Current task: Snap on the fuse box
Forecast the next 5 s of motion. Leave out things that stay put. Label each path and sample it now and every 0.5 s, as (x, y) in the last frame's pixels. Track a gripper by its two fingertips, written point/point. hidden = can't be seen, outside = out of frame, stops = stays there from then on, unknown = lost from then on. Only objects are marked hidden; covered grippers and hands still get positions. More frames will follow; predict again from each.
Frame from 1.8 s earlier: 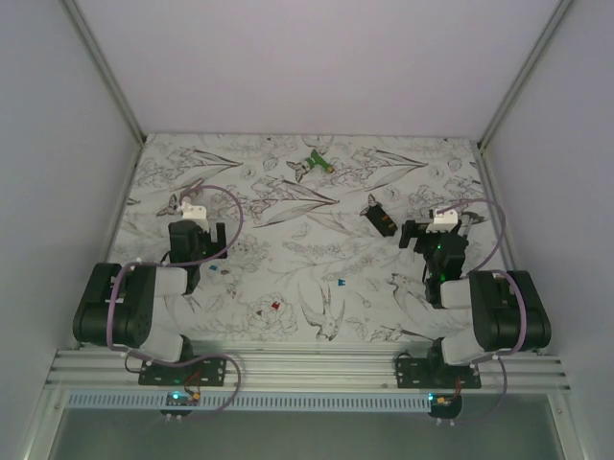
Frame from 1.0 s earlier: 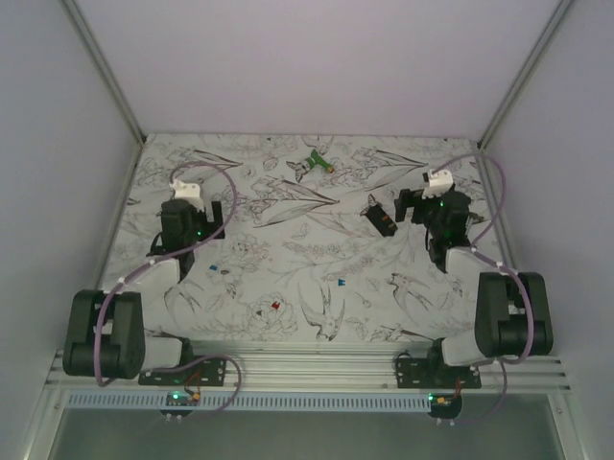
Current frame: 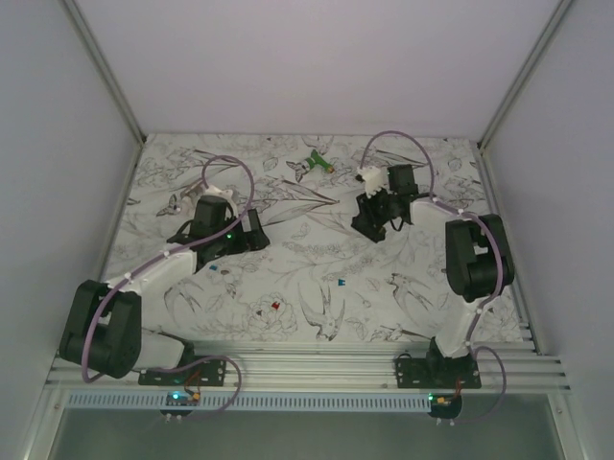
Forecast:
black fuse box: (368, 228) (343, 240) (333, 245) (332, 241) (331, 237) (331, 236) (331, 236) hidden hidden (331, 236) (331, 236)
robot's left gripper: (240, 245)/(268, 241) (239, 248)/(267, 243) (240, 248)/(268, 243) (241, 251)/(269, 246) (241, 252)/(269, 247) (241, 253)/(269, 247) (238, 255)/(267, 249) (237, 254)/(266, 248) (236, 255)/(265, 249) stops
robot's right gripper: (359, 223)/(367, 217) (325, 245)/(331, 232) (346, 258)/(361, 246) (346, 251)/(361, 242) (344, 235)/(358, 227) (338, 255)/(351, 243) (336, 283)/(343, 271) (340, 286)/(347, 273) (343, 275)/(352, 264) (341, 275)/(352, 268) (342, 274)/(351, 269)

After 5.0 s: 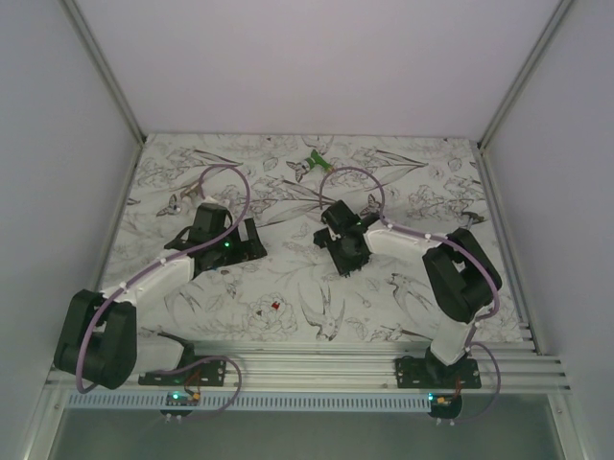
small blue fuse: hidden hidden hidden hidden hidden hidden hidden hidden hidden (297, 217) (306, 225)
robot's left gripper: (237, 259)/(265, 252) (237, 259)/(265, 252) (237, 259)/(265, 252) (245, 260)/(272, 253) (269, 241)/(292, 240) (295, 230)/(307, 234) (303, 222)/(312, 226) (307, 222)/(310, 223) (308, 221)/(309, 221) (297, 221)/(297, 222) (306, 230)/(307, 230)
robot's right gripper: (341, 274)/(351, 269) (339, 275)/(349, 271) (340, 274)/(348, 271) (341, 268)/(346, 266) (323, 230)/(329, 229) (314, 215)/(319, 216) (310, 214)/(315, 215) (307, 216)/(312, 217) (305, 215)/(318, 215) (311, 216)/(338, 201) (317, 224)/(335, 199)

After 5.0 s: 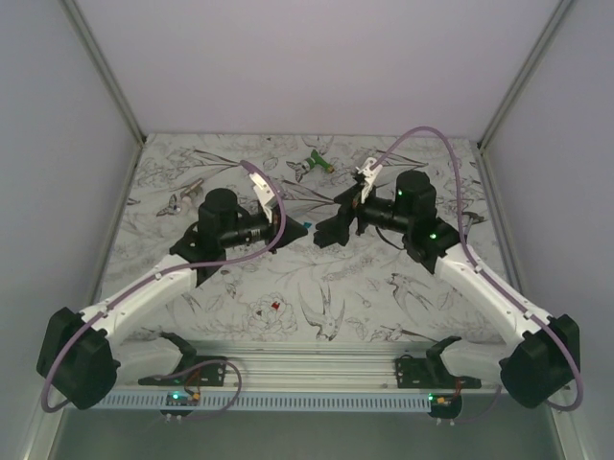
black fuse box: (331, 236) (331, 236) (331, 236) (331, 236) (331, 236) (332, 235) (331, 237) (330, 239) (326, 247) (322, 259) (318, 270)
small blue fuse: (307, 225) (312, 234) (316, 241) (316, 241) hidden hidden hidden hidden hidden hidden hidden
robot's left gripper: (307, 230)/(307, 230) (312, 239)/(312, 239) (314, 246)/(314, 246) (315, 247)/(315, 247) (311, 233)/(317, 248) (312, 218)/(328, 235) (317, 216)/(334, 233) (325, 230)/(333, 239) (314, 248)/(321, 256) (308, 268)/(320, 280) (291, 268)/(310, 277)
robot's right gripper: (317, 225)/(333, 200) (316, 239)/(317, 224) (315, 242)/(315, 233) (315, 241)/(315, 241) (320, 230)/(320, 230) (351, 217)/(351, 217) (362, 215)/(362, 215) (362, 216)/(362, 216) (359, 224)/(359, 224) (346, 244)/(346, 244) (327, 264)/(327, 264)

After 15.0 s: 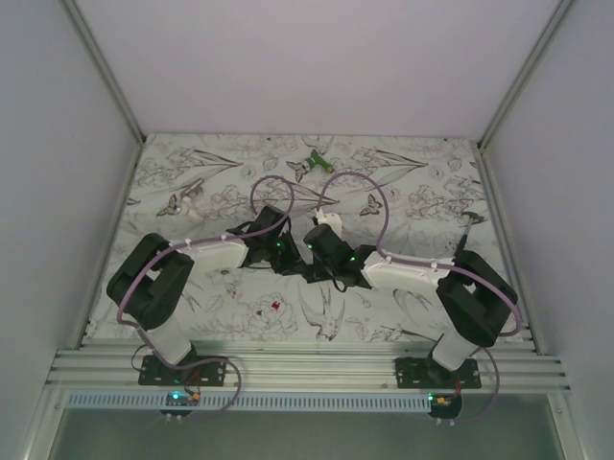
black fuse box: (320, 272) (320, 272) (320, 273) (328, 279) (335, 284) (338, 285) (340, 286) (340, 285) (335, 280) (326, 272) (324, 269)
robot's left gripper: (304, 271)/(307, 269) (304, 271)/(306, 270) (304, 271)/(305, 270) (304, 271)/(305, 270) (289, 273)/(290, 272) (282, 266)/(290, 263) (280, 268)/(295, 264) (284, 271)/(299, 267) (284, 270)/(299, 267) (284, 269)/(299, 265) (297, 268)/(306, 265)
robot's right gripper: (321, 269)/(321, 269) (321, 269)/(321, 269) (321, 270)/(321, 270) (321, 269)/(321, 269) (333, 280)/(336, 279) (331, 281)/(340, 277) (335, 278)/(342, 275) (336, 282)/(341, 280) (332, 274)/(332, 274) (321, 263)/(321, 263) (329, 266)/(329, 266)

